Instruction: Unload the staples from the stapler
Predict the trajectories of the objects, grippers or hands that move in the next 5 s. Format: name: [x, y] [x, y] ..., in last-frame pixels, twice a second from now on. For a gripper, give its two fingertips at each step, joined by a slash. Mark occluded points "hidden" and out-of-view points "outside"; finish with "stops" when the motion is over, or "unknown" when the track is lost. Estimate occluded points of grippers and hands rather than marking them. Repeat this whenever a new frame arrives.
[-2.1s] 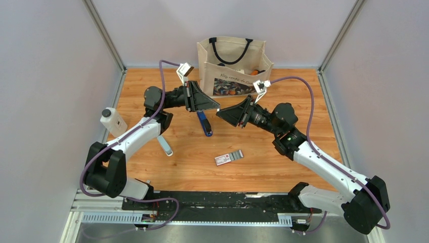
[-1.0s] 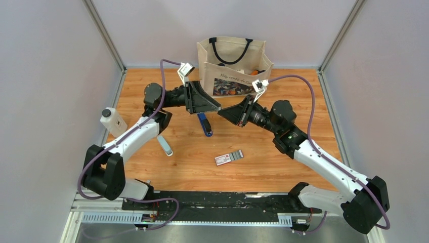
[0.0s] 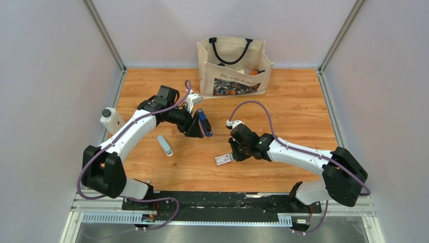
robot's left gripper: [198, 130]/[203, 136] [197, 132]/[202, 138] [197, 133]/[202, 139] [197, 133]/[202, 139] [197, 133]/[202, 139] [197, 133]/[202, 140] [197, 133]/[202, 140] [198, 134]/[203, 142] [201, 142]/[205, 150] stops
robot's right gripper: [234, 157]/[236, 156] [235, 158]/[237, 157] [234, 156]/[236, 155] [234, 155]/[236, 154] [234, 155]/[236, 154] [234, 155]/[236, 154] [234, 156]/[237, 154] [237, 145]/[241, 144] [235, 148]/[239, 147] stops

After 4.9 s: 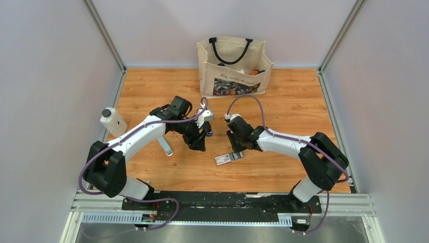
small white and red staple box: [229, 158] [229, 158] [229, 158] [229, 158] [229, 158] [229, 158] [229, 158] [228, 158] [226, 158] [223, 159] [220, 160]
robot's left gripper: [201, 141]/[205, 150] [201, 141]/[205, 150] [201, 141]/[205, 150] [200, 141]/[205, 149] [200, 141]/[204, 149] [199, 141]/[203, 149] [204, 149]/[206, 157] [207, 151]/[208, 159] [211, 152]/[212, 160] stops
robot's right gripper: [233, 148]/[237, 147] [235, 148]/[239, 147] [234, 149]/[238, 148] [235, 151]/[238, 149] [236, 152]/[239, 150] [237, 149]/[241, 148] [242, 153]/[244, 153] [240, 154]/[242, 154] [239, 154]/[240, 154] [231, 157]/[232, 158] [226, 156]/[227, 157]

